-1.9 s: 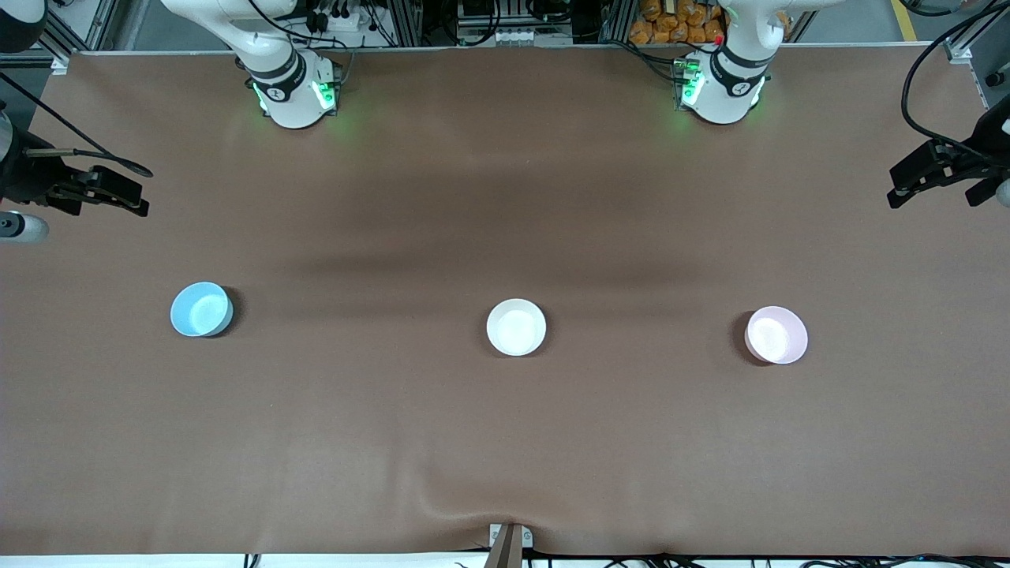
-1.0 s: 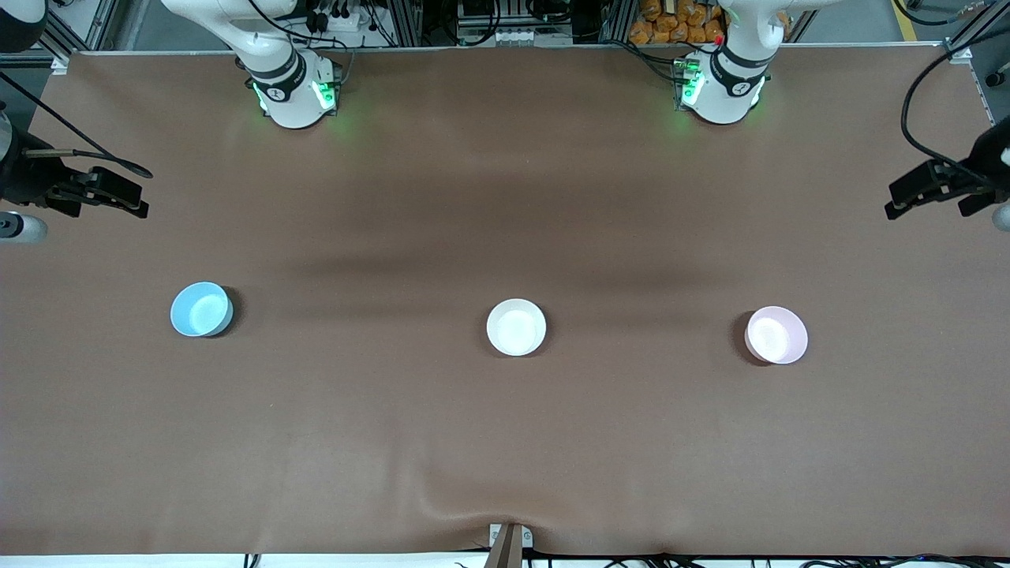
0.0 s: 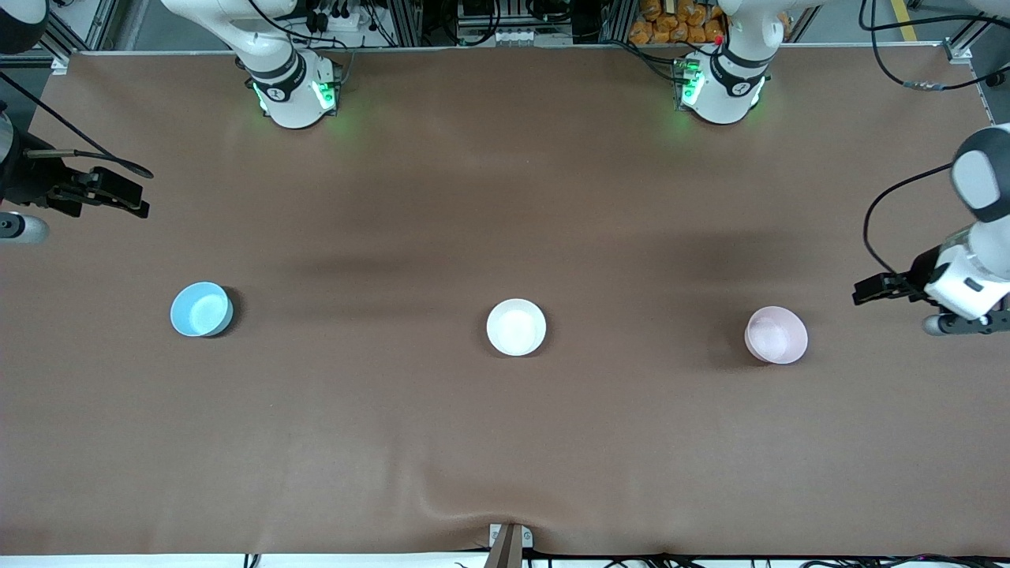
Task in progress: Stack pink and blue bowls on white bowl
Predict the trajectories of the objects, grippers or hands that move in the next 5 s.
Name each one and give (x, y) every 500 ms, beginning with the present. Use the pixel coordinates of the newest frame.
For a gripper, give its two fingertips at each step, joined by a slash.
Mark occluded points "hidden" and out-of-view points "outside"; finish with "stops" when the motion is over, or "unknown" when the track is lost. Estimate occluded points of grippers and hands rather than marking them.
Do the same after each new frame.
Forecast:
pink bowl: (776, 334) (776, 334) (776, 334) (773, 336) (757, 346) (714, 349) (621, 341) (540, 327) (518, 324) stops
robot's left gripper: (858, 300)/(909, 296) (828, 321)/(868, 318) (806, 341)/(838, 340) (795, 342)/(815, 342) (801, 347)/(802, 347) (750, 356)/(751, 356) (643, 340)/(645, 340) (559, 316)/(561, 316) (546, 319)/(547, 319) (541, 320)/(542, 319) (538, 321)/(539, 321)

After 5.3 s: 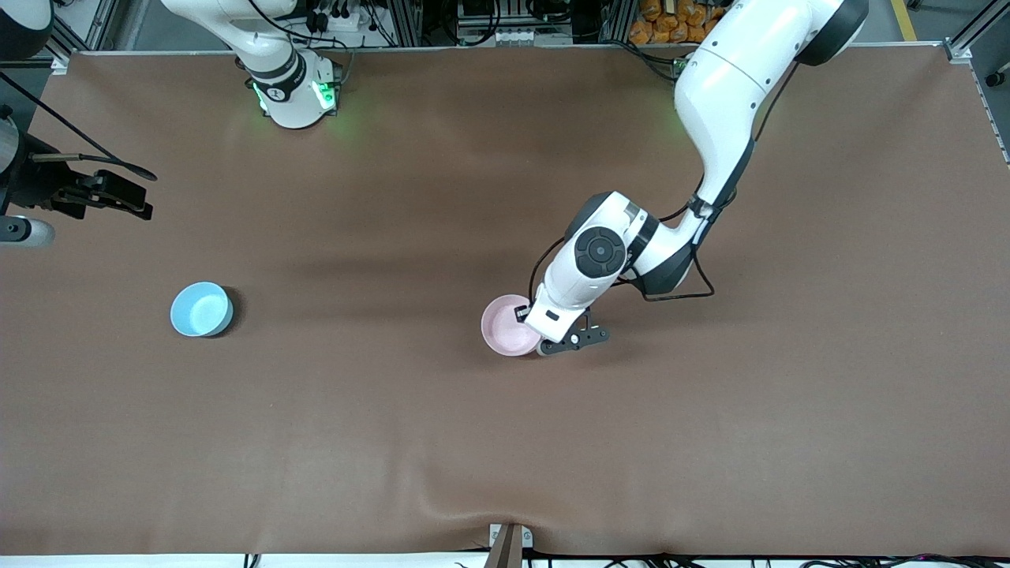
blue bowl: (202, 309) (202, 309) (202, 309) (202, 309) (202, 309) (202, 309) (202, 309) (202, 309) (200, 310) (204, 310) (227, 295)
robot's left gripper: (536, 320)/(537, 319) (534, 320)/(540, 319) (523, 327)/(556, 319) (548, 336)/(592, 322) (640, 325)/(693, 311) (772, 279)/(838, 271) (821, 227)/(884, 221) (820, 220)/(882, 213) (830, 222)/(892, 216) (830, 225)/(893, 219) (829, 230)/(893, 227)
robot's right gripper: (86, 213)/(147, 213) (86, 213)/(147, 213) (89, 213)/(150, 214) (117, 251)/(168, 255) (132, 294)/(177, 297) (142, 313)/(185, 311) (151, 317)/(192, 313) (164, 313)/(186, 312) (174, 314)/(175, 314) (175, 315)/(177, 315) (196, 295)/(198, 295)

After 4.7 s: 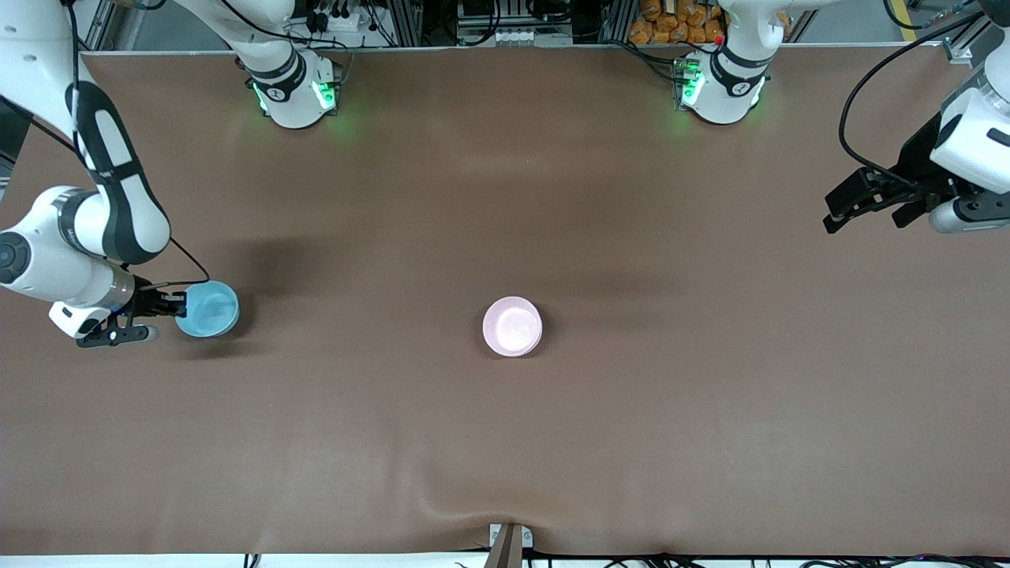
blue bowl: (207, 309) (240, 290) (330, 290) (424, 310) (474, 329) (496, 325) (510, 324) stops
robot's right gripper: (180, 312)/(181, 312) (212, 291)/(213, 291) (308, 280)/(309, 281) (401, 296)/(402, 296) (461, 312)/(463, 313) (482, 315)/(482, 315) (494, 301)/(495, 301) (485, 299)/(499, 312) (456, 301)/(484, 328) (371, 287)/(408, 310) (246, 271)/(287, 286)

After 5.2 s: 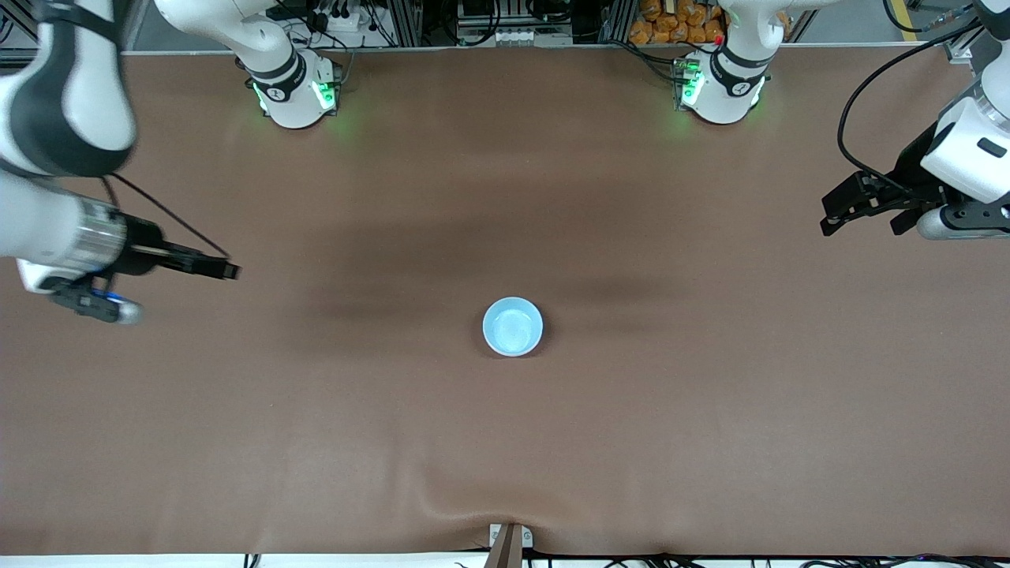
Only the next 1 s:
robot's right gripper: (196, 260)/(238, 272) (125, 242)/(175, 248) (75, 212)/(134, 210)

